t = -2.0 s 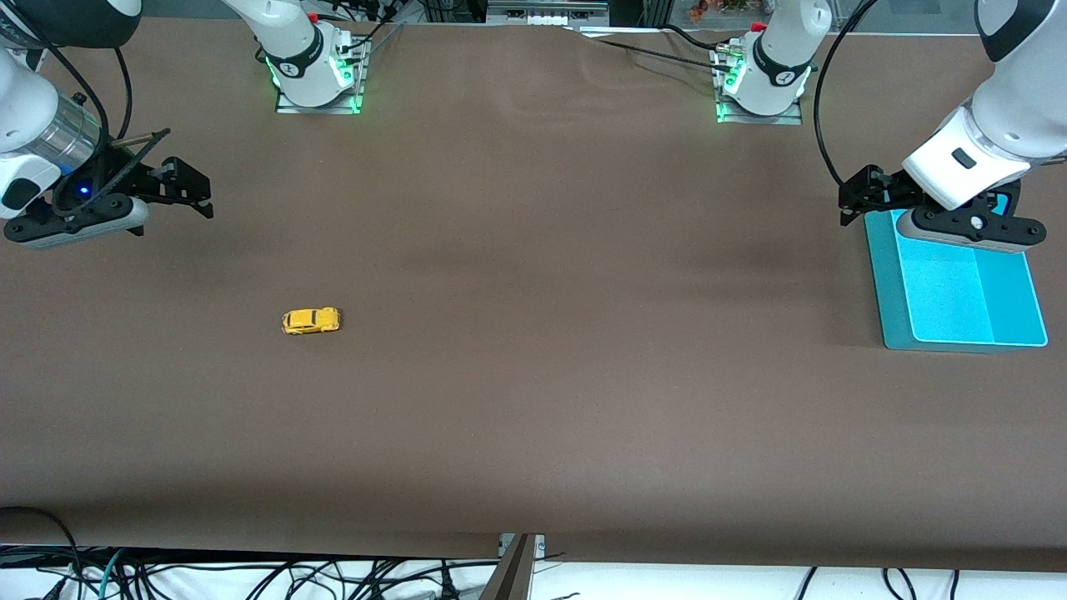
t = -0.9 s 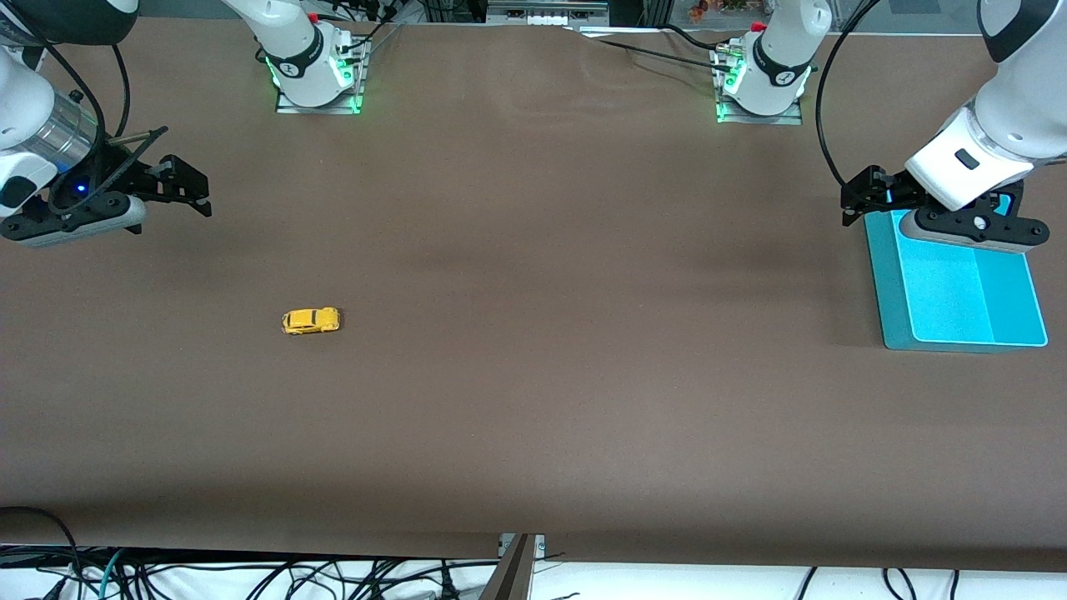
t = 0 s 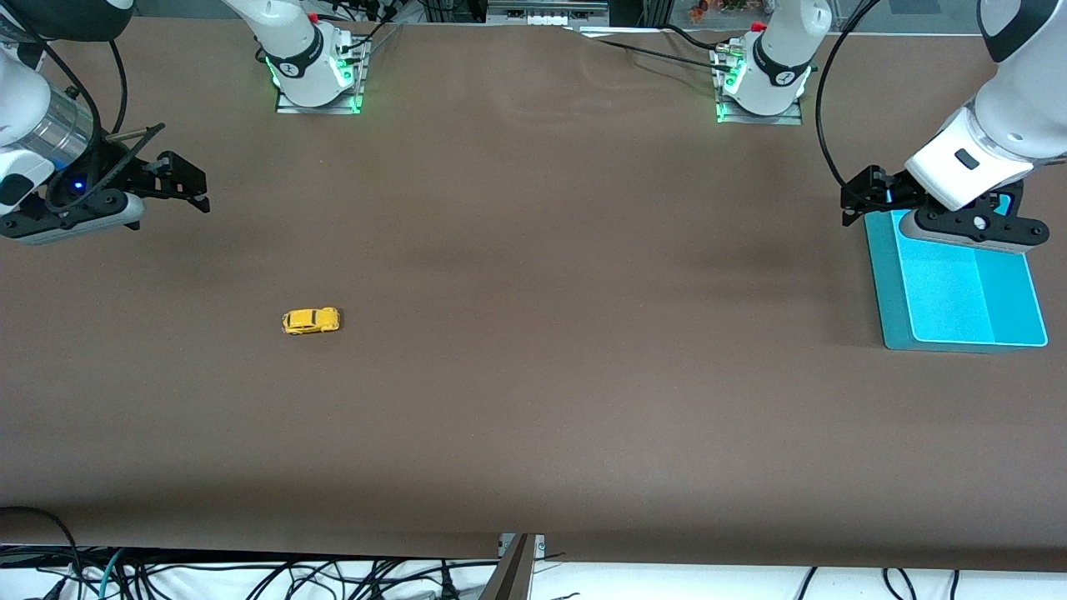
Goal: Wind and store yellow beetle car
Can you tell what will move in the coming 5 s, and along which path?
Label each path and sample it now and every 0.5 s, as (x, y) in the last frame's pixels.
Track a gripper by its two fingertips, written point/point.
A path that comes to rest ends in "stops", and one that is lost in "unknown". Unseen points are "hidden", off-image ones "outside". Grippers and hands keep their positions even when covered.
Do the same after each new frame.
robot's right gripper: (140, 224)/(204, 207) (146, 227)/(209, 211) (193, 241)/(246, 211) (242, 296)/(264, 248) (274, 331)/(276, 285) (291, 338)/(292, 294) (296, 334)/(297, 297) (297, 334)/(298, 302) (300, 331)/(300, 309) (301, 329)/(300, 312) (291, 330)/(291, 312)

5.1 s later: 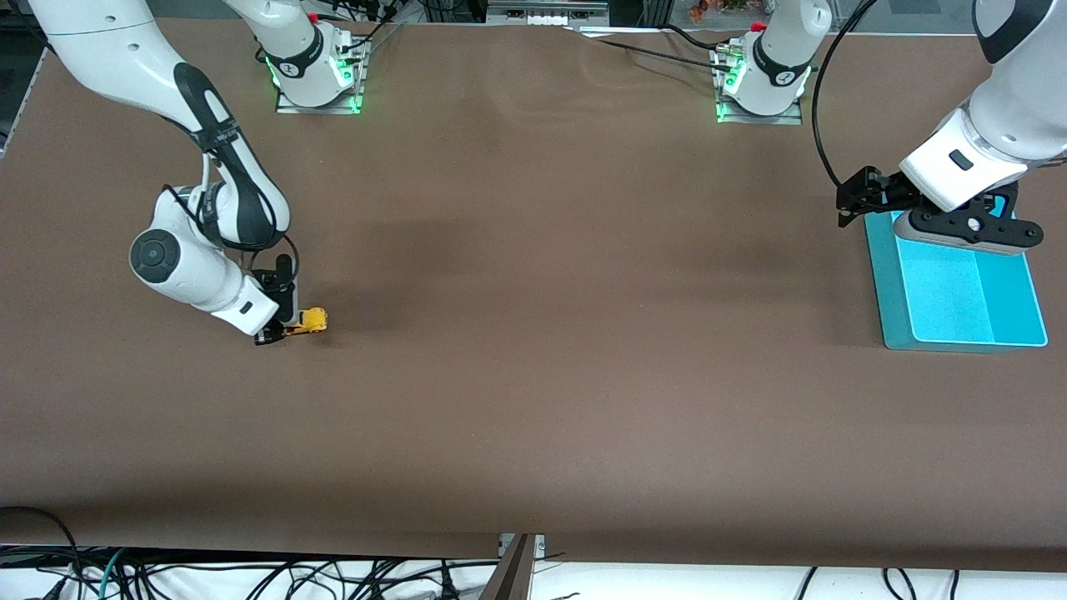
yellow beetle toy car: (298, 322) (260, 323) (219, 321) (257, 318) (432, 307) (607, 296) (748, 287) (784, 284) (820, 280) (840, 278) (840, 278)
robot's left gripper: (844, 220)/(911, 230) (845, 220)/(911, 230) (845, 220)/(912, 230) (845, 220)/(913, 230) (846, 220)/(913, 230) (847, 220)/(914, 230) (847, 221)/(914, 231) (847, 221)/(914, 231) (847, 222)/(914, 231) (853, 236)/(916, 243) (823, 251)/(877, 266)
robot's right gripper: (288, 330)/(288, 313) (245, 334)/(245, 316) (206, 330)/(207, 313) (216, 333)/(216, 306) (212, 346)/(212, 307) (200, 357)/(199, 311) (178, 347)/(187, 296) (162, 318)/(193, 265) (146, 260)/(199, 222) (140, 221)/(202, 200) (125, 205)/(190, 190)

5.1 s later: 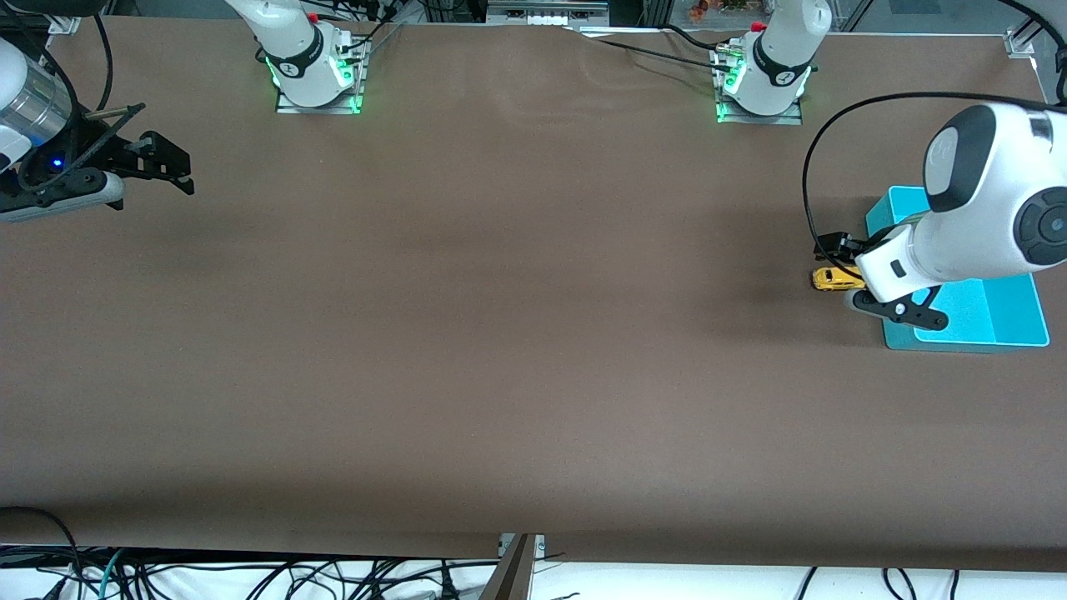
yellow beetle toy car: (840, 278) (840, 278) (840, 278) (840, 278) (840, 278) (840, 278) (840, 277) (839, 276) (837, 276) (846, 275) (887, 268)
robot's left gripper: (822, 253)/(875, 268) (831, 257)/(870, 291) (844, 264)/(866, 306) (847, 260)/(862, 302) (843, 263)/(855, 303) (844, 256)/(854, 296) (839, 254)/(848, 294) (841, 260)/(846, 285) (838, 263)/(842, 283) (846, 263)/(848, 284) (901, 249)/(903, 272)
robot's right gripper: (123, 204)/(188, 189) (115, 198)/(181, 186) (95, 194)/(165, 184) stops

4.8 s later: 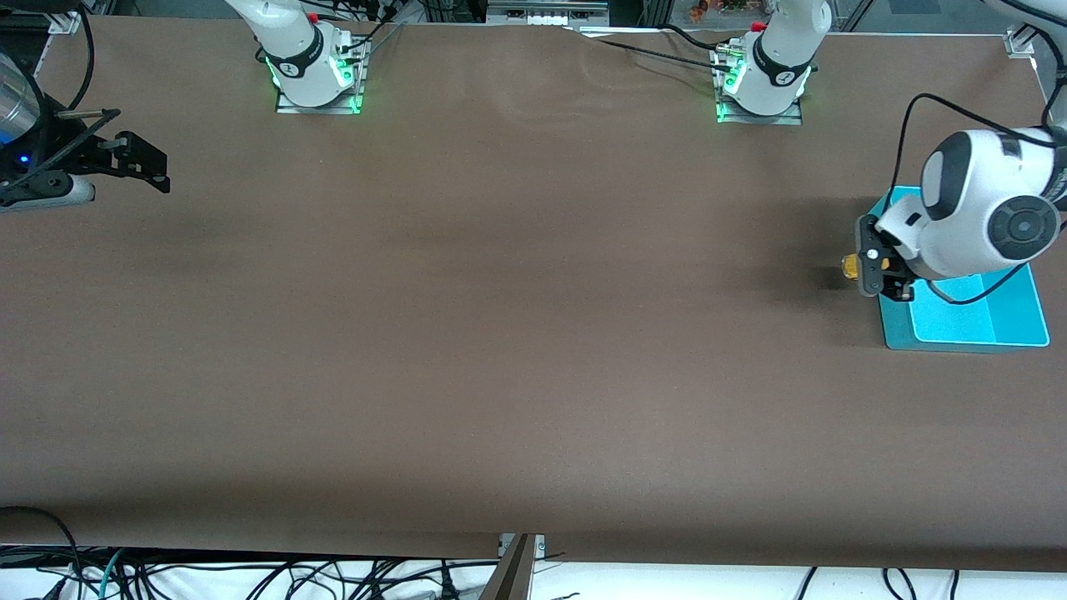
yellow beetle toy car: (870, 267) (916, 272) (961, 277) (954, 280) (945, 283) stops
robot's left gripper: (875, 254)/(877, 277) (971, 235)/(974, 258) (968, 264)/(971, 285) (960, 269)/(963, 290) (958, 264)/(963, 298) (986, 257)/(994, 303) (992, 242)/(1008, 297) (943, 224)/(978, 277) (885, 195)/(937, 242) (854, 196)/(920, 215) (846, 187)/(911, 198)

